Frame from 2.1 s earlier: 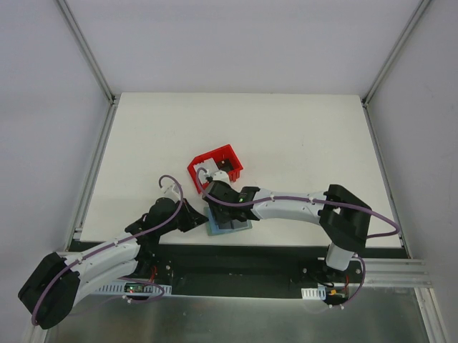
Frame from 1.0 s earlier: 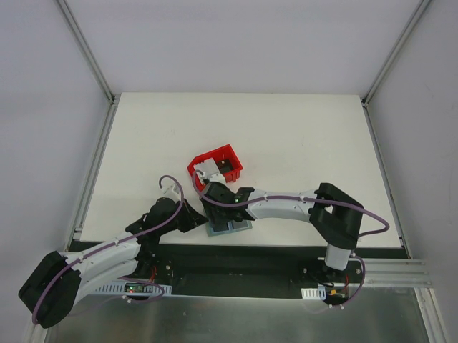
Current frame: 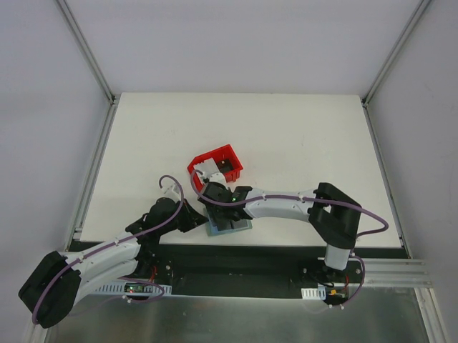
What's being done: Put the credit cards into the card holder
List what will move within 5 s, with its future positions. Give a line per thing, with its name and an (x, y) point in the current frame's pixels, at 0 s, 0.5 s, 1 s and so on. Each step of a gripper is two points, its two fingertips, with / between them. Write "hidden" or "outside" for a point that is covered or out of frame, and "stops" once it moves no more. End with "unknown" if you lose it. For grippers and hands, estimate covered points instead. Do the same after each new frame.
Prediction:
black credit card: (223, 219) (227, 218) (231, 217) (232, 217) (235, 217) stops
robot's right gripper: (216, 219)/(227, 214) (222, 215)/(233, 210) (229, 212)/(239, 207) (233, 215)/(242, 210) (234, 220)/(246, 215) (234, 218)/(241, 217) (237, 217)/(238, 217) (224, 222)/(226, 221) (206, 224)/(211, 222) (231, 216)/(239, 214) (233, 221)/(241, 220)

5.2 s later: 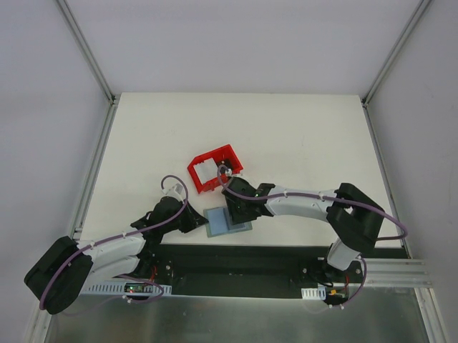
robot's right gripper: (232, 222)/(240, 220) (222, 224)/(227, 222) (207, 227)/(213, 224) (233, 214)/(241, 212) (230, 221)/(237, 220) (205, 228)/(212, 226) (208, 213)/(215, 209) (220, 224)/(226, 222) (224, 215)/(232, 213) (212, 167)/(228, 163) (209, 171)/(225, 167)

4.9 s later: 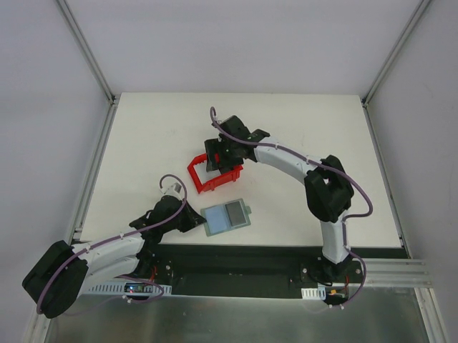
black credit card: hidden hidden hidden hidden hidden hidden hidden (217, 165) (222, 161) (228, 158) (231, 202)
robot's right gripper: (209, 169)/(225, 166) (206, 174)/(222, 170) (208, 174)/(220, 172) (209, 172)/(219, 170) (209, 172)/(219, 170) (210, 171)/(219, 169) (212, 169)/(218, 168) (215, 168)/(218, 167) (222, 161)/(222, 161) (232, 154)/(232, 154) (237, 208)/(237, 208)

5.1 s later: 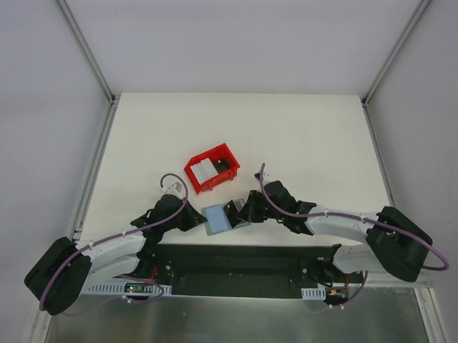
black credit card: (232, 214) (228, 213) (230, 214) (229, 215) (226, 216) (223, 217) stops
robot's right gripper: (237, 215)/(237, 215) (233, 215)/(233, 215) (236, 216)/(236, 216) (234, 218)/(234, 218) (231, 219)/(231, 219) (232, 212)/(239, 213) (224, 214)/(229, 214) (220, 218)/(224, 218) (212, 214)/(223, 210) (215, 219)/(228, 213) (215, 219)/(228, 213)

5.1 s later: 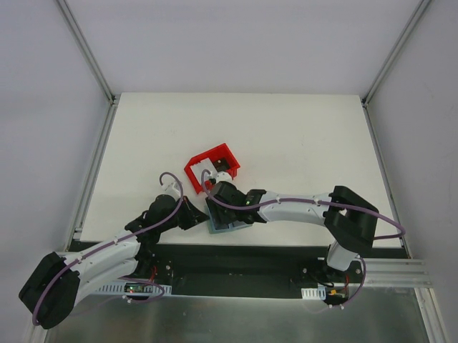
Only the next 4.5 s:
black credit card: (220, 218) (220, 218) (220, 218) (220, 218) (220, 218) (221, 218) (222, 217) (226, 216) (231, 215) (236, 215)
robot's right gripper: (214, 219)/(228, 214) (212, 219)/(225, 213) (213, 220)/(225, 215) (214, 217)/(225, 212) (214, 217)/(224, 212) (213, 218)/(223, 213) (214, 219)/(224, 214) (221, 214)/(229, 210) (228, 211)/(234, 208) (241, 210)/(246, 208)

